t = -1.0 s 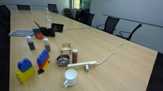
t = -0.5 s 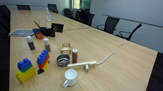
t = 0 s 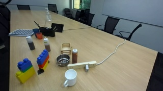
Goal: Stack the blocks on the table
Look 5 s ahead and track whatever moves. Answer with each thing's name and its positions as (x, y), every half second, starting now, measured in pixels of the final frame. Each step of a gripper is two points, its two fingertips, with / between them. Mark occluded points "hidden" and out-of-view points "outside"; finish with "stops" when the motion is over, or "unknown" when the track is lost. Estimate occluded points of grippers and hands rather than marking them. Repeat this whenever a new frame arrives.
blue, green and yellow block stack: (25, 71) (25, 71) (25, 71) (25, 71) (25, 71) (25, 71) (26, 71) (26, 71) (25, 71) (23, 67) (25, 54)
gripper: (6, 51)/outside (14, 58)/(3, 54) (15, 57)/(4, 53) (22, 59)/(11, 55) (30, 64)/(18, 61) (30, 67)/(19, 64) (31, 68)/(20, 65) (29, 68)/(24, 67) (28, 69)/(24, 67) (26, 65)/(22, 63) (27, 49)/(21, 48)

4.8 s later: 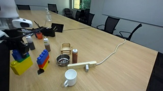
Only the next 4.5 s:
blue, green and yellow block stack: (21, 61) (30, 42) (35, 44) (36, 45) (37, 47) (38, 49) (38, 49) (38, 48) (38, 50) (39, 50)
gripper: (25, 57)/(20, 56) (33, 38)/(28, 38) (38, 40)/(32, 40) (39, 41)/(34, 41) (41, 44)/(36, 44) (41, 45)/(36, 45) (42, 44)/(37, 44) (41, 44)/(36, 44) (41, 46)/(36, 45) (41, 46)/(37, 46)

